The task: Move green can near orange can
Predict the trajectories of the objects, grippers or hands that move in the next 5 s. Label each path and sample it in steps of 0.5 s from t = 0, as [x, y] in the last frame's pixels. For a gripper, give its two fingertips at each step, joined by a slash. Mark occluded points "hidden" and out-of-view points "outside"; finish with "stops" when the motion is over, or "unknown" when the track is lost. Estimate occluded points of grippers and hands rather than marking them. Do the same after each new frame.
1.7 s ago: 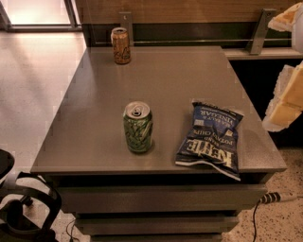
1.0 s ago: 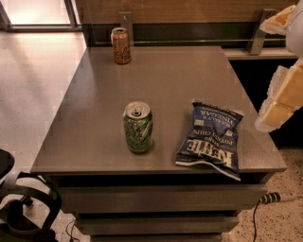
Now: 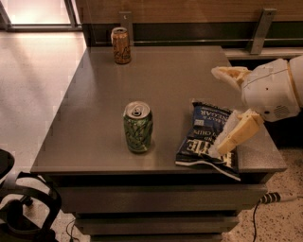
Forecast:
robot gripper: [212, 153]/[214, 71] [182, 146]/[180, 68] [167, 143]/[168, 69] [162, 142]/[168, 72] [158, 145]/[165, 79] [154, 150]/[161, 88] [147, 156]/[155, 95] [138, 157]/[147, 101] [134, 149]/[142, 106] [131, 141]/[140, 110] [129, 138]/[138, 112]

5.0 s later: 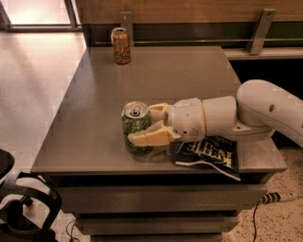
green can: [136, 127] [139, 122] [143, 106] [155, 74] [162, 52] [167, 36] [165, 28] [160, 22] [156, 17] [154, 23] [150, 32]
robot gripper: [129, 138]/[138, 112] [131, 133]/[140, 107] [136, 115]/[144, 91] [147, 81]/[156, 61] [153, 58]/[163, 42] [157, 42]/[168, 27] [155, 32]/[166, 19] [150, 26]/[161, 13] [146, 20]/[157, 9] [144, 25]/[155, 15] [142, 34]/[151, 25]

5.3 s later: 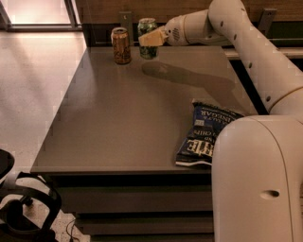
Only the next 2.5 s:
green can: [148, 39] [147, 42] [148, 47] [149, 50] stops
robot gripper: [140, 40]/[148, 32] [139, 43]/[147, 35] [139, 47]/[148, 40] [141, 50]/[149, 43] [140, 51]/[149, 43] [139, 54]/[148, 42]

